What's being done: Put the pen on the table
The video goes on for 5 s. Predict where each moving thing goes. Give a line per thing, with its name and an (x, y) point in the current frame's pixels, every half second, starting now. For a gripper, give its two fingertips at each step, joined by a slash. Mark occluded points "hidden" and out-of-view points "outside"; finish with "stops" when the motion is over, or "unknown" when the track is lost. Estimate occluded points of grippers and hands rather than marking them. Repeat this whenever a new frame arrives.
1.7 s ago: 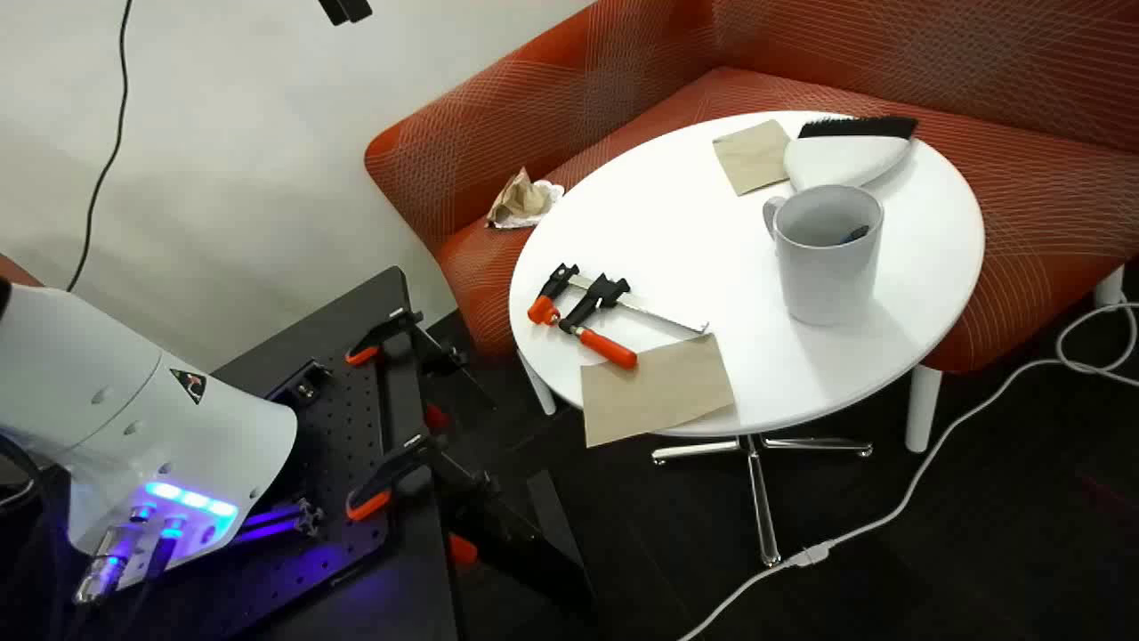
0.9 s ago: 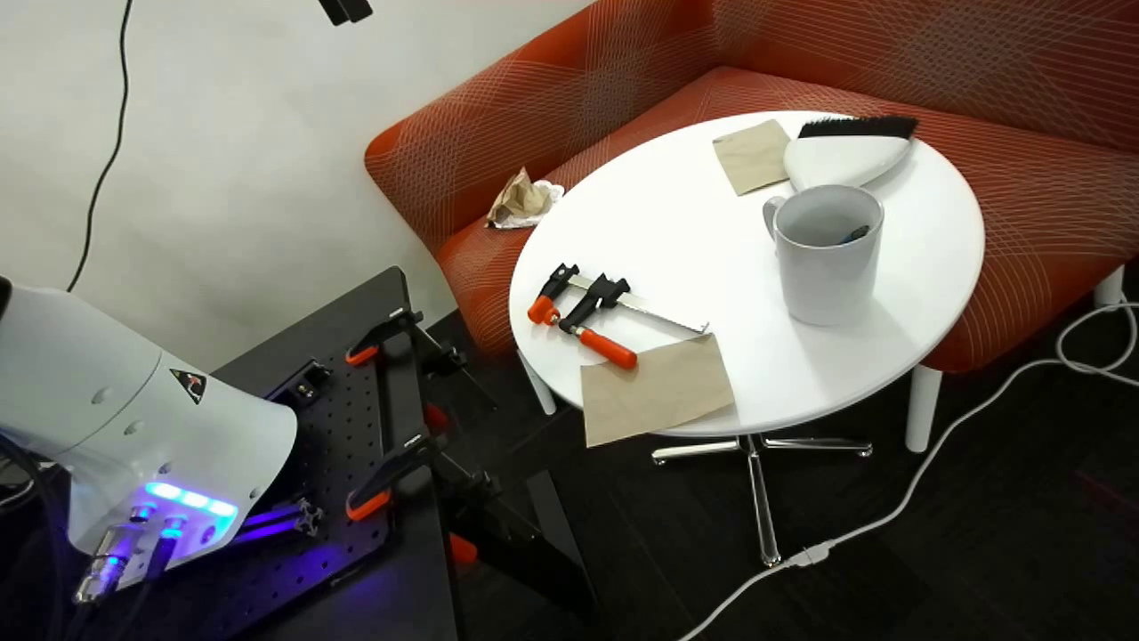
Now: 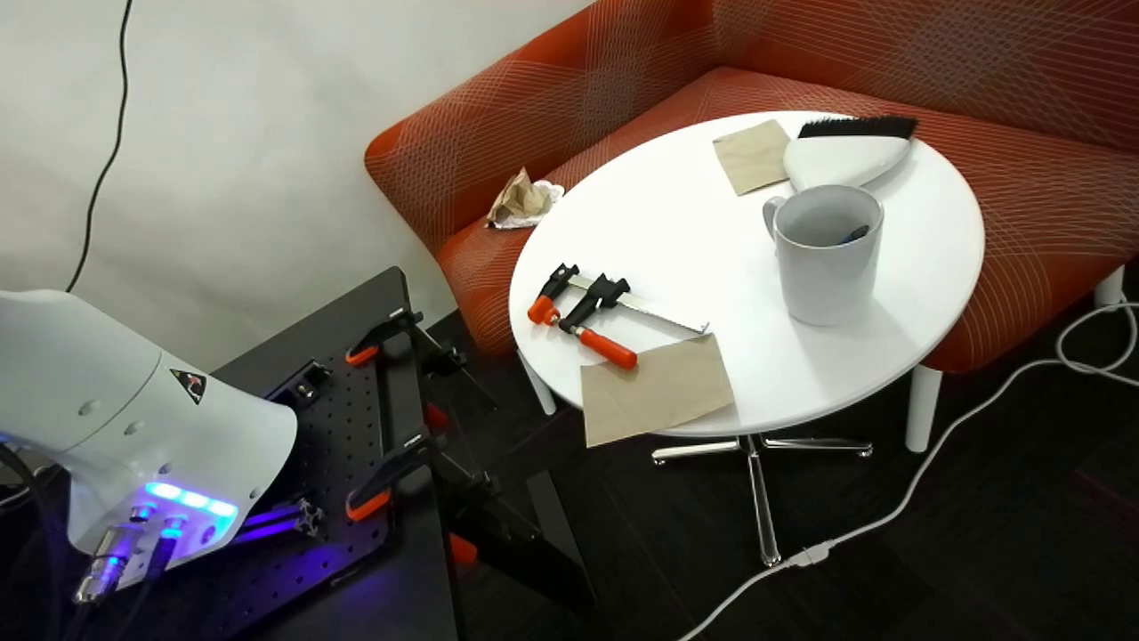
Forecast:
gripper: outside (598, 5)/outside (614, 27)/outside (628, 48)/outside (675, 86)/(738, 22) (705, 128)/(778, 69) (719, 152)/(793, 95) (727, 160)/(802, 103) (749, 163)/(808, 115) (788, 177)/(818, 152) (814, 201)/(836, 183)

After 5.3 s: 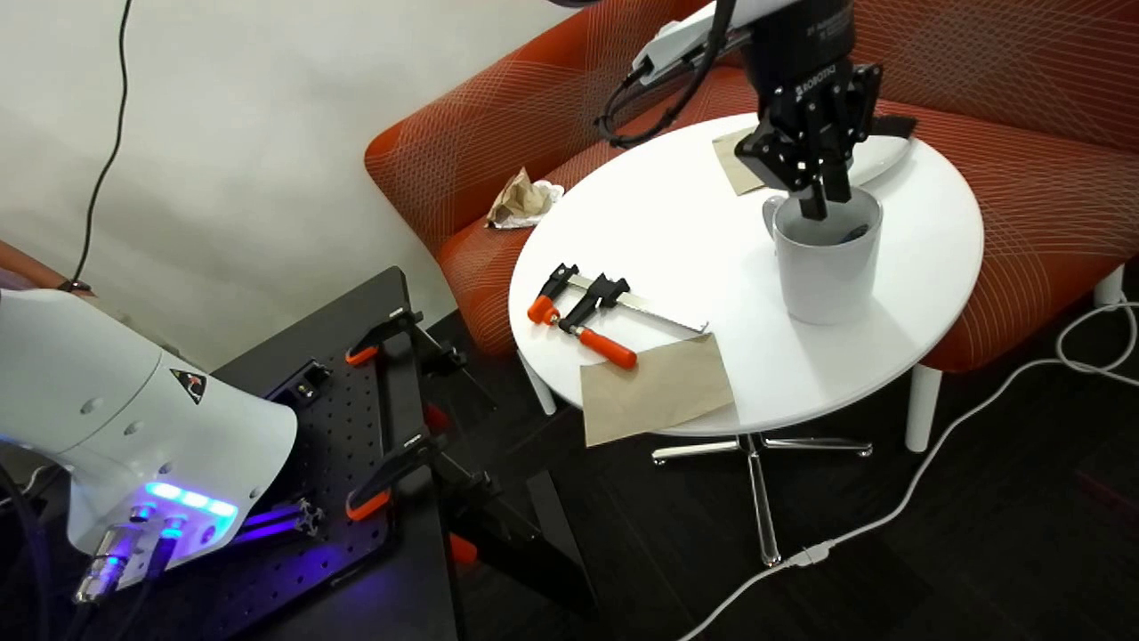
blue pen: (836, 258) (836, 258) hidden hidden (818, 239) (798, 173) (743, 107) (670, 89) (634, 121) (627, 147) (614, 166)
gripper: (818, 215)/(840, 198) (826, 243)/(849, 225) (840, 252)/(861, 236) (853, 245)/(861, 238) (837, 222)/(845, 215) (809, 148)/(819, 140) (746, 56)/(755, 46) (672, 61)/(679, 53) (641, 97)/(645, 91) (638, 127)/(639, 122) (624, 151)/(625, 148)

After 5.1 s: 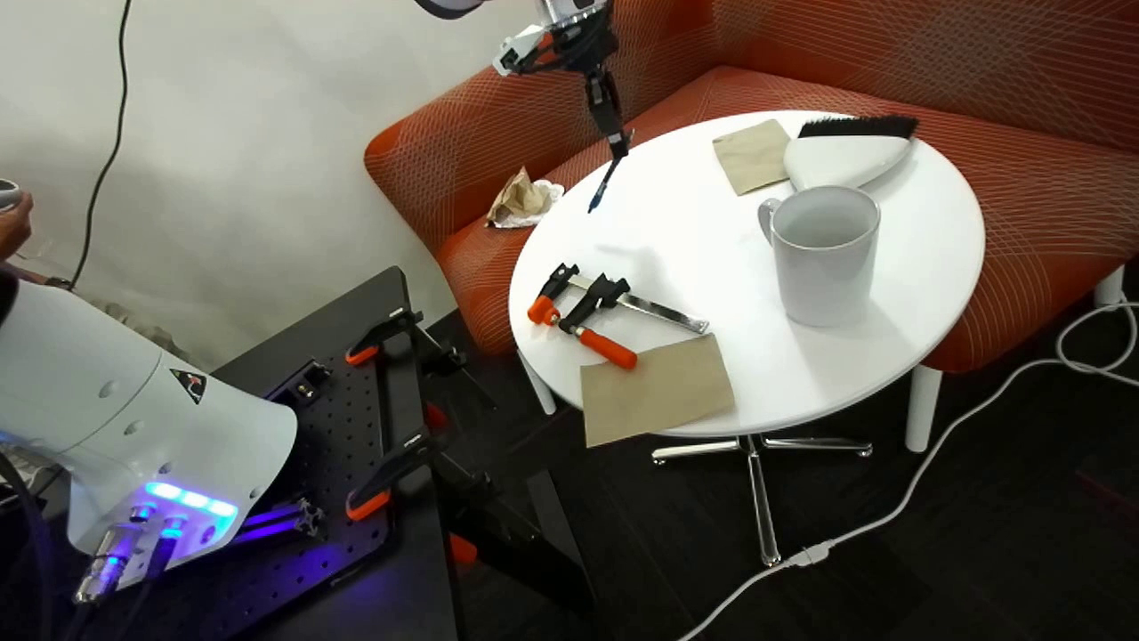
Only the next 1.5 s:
blue pen: (610, 171) (611, 169) (636, 191) (637, 198)

